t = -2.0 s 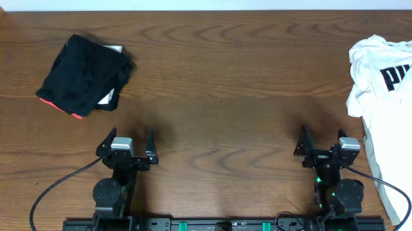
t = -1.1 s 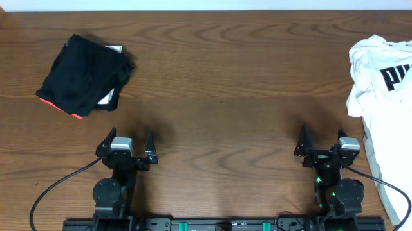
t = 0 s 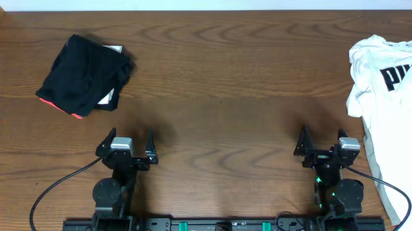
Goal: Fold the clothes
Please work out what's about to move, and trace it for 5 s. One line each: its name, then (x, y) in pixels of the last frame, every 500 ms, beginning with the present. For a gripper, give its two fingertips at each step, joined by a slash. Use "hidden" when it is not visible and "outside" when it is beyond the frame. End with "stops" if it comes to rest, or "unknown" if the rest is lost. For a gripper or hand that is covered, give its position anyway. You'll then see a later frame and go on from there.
robot's right gripper: (304, 126)/(338, 129) (304, 126)/(338, 129) (304, 126)/(337, 129) (303, 127)/(336, 129) (303, 127)/(336, 129) (303, 127)/(336, 129) (308, 127)/(342, 133) (341, 95)/(384, 108) (363, 67)/(403, 79) (378, 84)/(391, 88) (364, 87)/(379, 91)

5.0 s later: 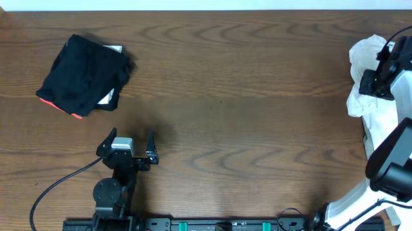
white printed T-shirt: (390, 116) (390, 116) (390, 116) (390, 116) (390, 116) (390, 116) (388, 113) (325, 118) (266, 127) (254, 128) (254, 128)
grey-khaki garment: (396, 136) (396, 136) (396, 136) (396, 136) (396, 136) (396, 136) (395, 133) (371, 101) (311, 94) (301, 94) (301, 94)
robot's right gripper: (364, 87)/(379, 91) (357, 93)/(372, 96) (357, 92)/(372, 95) (358, 90)/(373, 94) (359, 95)/(371, 99) (363, 91)/(363, 91) (338, 57)/(338, 57) (205, 83)/(205, 83) (155, 137)/(156, 135) (188, 92)/(202, 80) (288, 71)/(294, 70)

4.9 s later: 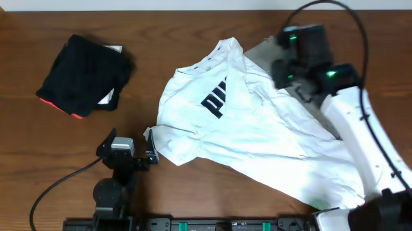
robot's left gripper: (118, 128)/(152, 130) (118, 128)/(152, 130) (126, 128)/(159, 133) (129, 122)/(162, 124) (149, 120)/(164, 119) (153, 138)/(165, 134) (156, 149)/(167, 143) (164, 143)/(176, 137) stops
robot's right gripper: (274, 69)/(284, 67) (297, 90)/(298, 90) (302, 94)/(302, 94) stops

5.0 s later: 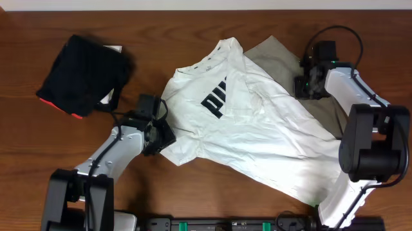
robot's left gripper: (163, 144)/(173, 138) (166, 145)/(177, 138) (169, 144)/(177, 140) (170, 141)/(171, 141) (169, 142)/(170, 142) (164, 152)/(164, 152) (154, 162)/(167, 157) (163, 135)/(164, 135) (166, 142)/(167, 141) stops
robot's right gripper: (300, 93)/(301, 93) (300, 93)/(302, 93) (300, 93)/(302, 93) (300, 93)/(301, 93) (301, 92)/(303, 92) (301, 92)/(303, 92) (301, 92)/(303, 92) (301, 92)/(303, 92) (301, 92)/(303, 92) (301, 90)/(302, 90) (324, 84)/(324, 84)

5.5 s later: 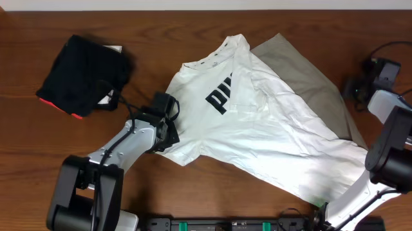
white printed T-shirt: (259, 125) (259, 125) (259, 125) (258, 126) (261, 118) (257, 113) (248, 108) stops
grey-khaki garment: (308, 92) (308, 92) (308, 92) (306, 92) (312, 81) (331, 73) (356, 67) (371, 73) (377, 77) stops
robot's right gripper: (352, 86)/(353, 86) (328, 72)/(352, 71) (317, 81)/(333, 80) (320, 83)/(320, 83) (339, 66)/(339, 66) (366, 67)/(366, 67) (404, 40)/(404, 40) outside outside (384, 37)/(388, 38) (340, 77)/(341, 77)

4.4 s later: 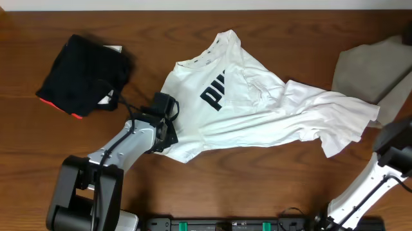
grey-khaki garment: (377, 77) (377, 77) (382, 79) (387, 84) (389, 87) (389, 87) (389, 87) (389, 87) (390, 87) (394, 87) (399, 87)
robot's right gripper: (401, 33)/(406, 34) (341, 68)/(342, 69) (361, 100)/(361, 100) (404, 127)/(404, 127) (405, 76)/(405, 76) (348, 74)/(348, 74) (363, 91)/(363, 91) (394, 106)/(394, 106) (360, 75)/(360, 75) (353, 76)/(353, 76) (377, 87)/(377, 87)

